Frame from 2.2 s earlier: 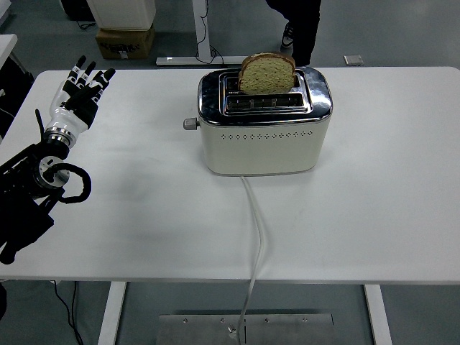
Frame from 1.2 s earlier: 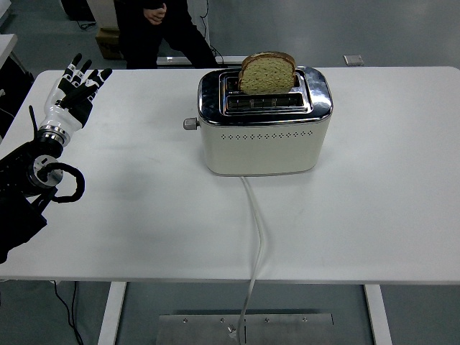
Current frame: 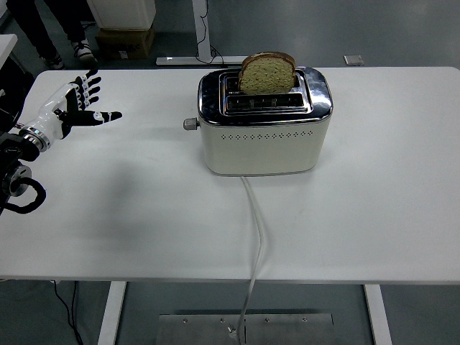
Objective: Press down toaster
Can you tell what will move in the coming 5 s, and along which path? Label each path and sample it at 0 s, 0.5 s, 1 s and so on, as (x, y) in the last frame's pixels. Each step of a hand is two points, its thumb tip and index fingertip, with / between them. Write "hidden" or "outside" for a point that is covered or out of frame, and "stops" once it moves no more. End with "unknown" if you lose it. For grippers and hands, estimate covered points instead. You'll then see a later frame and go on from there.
black and white robot hand: (121, 115)/(96, 70) (139, 132)/(127, 80) (130, 145)/(130, 85) (135, 159)/(149, 96) (140, 165)/(160, 104) (146, 172)/(170, 111) (152, 175)/(178, 115) (156, 177)/(182, 117) (157, 180)/(184, 120) (161, 181)/(187, 121) (164, 184)/(190, 124)

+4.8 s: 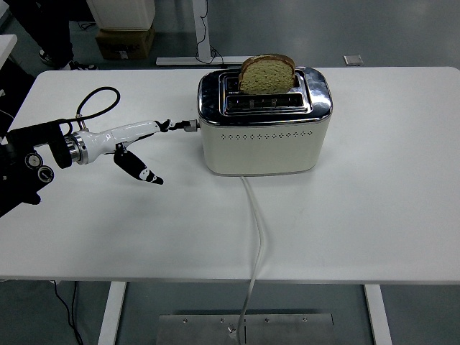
slice of bread: (267, 81) (267, 84) (267, 87) (267, 91) (267, 95) (267, 97) (267, 98) (267, 87) (267, 79) stops
silver toaster lever: (191, 126) (191, 128) (192, 129) (193, 133) (193, 136) (193, 138) (194, 140) (192, 131) (190, 124) stops
black and white robot hand: (163, 183)/(190, 122) (165, 185)/(191, 125) (165, 186)/(191, 127) (165, 191)/(192, 132) (168, 192)/(193, 134) (168, 194)/(193, 135) (165, 197)/(189, 139) (163, 198)/(186, 141) (157, 183)/(169, 127) (144, 150)/(139, 98) (129, 112)/(108, 69)

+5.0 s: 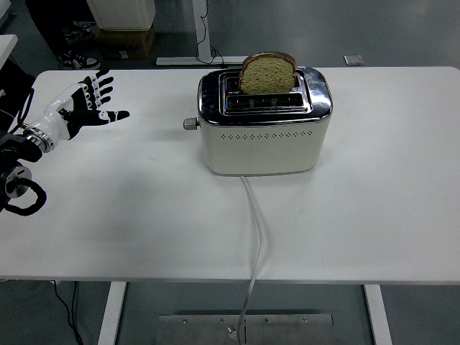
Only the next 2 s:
black and white robot hand: (129, 114)/(109, 70) (116, 76)/(87, 42) (106, 68)/(73, 40) (109, 64)/(77, 40) (105, 63)/(75, 43)

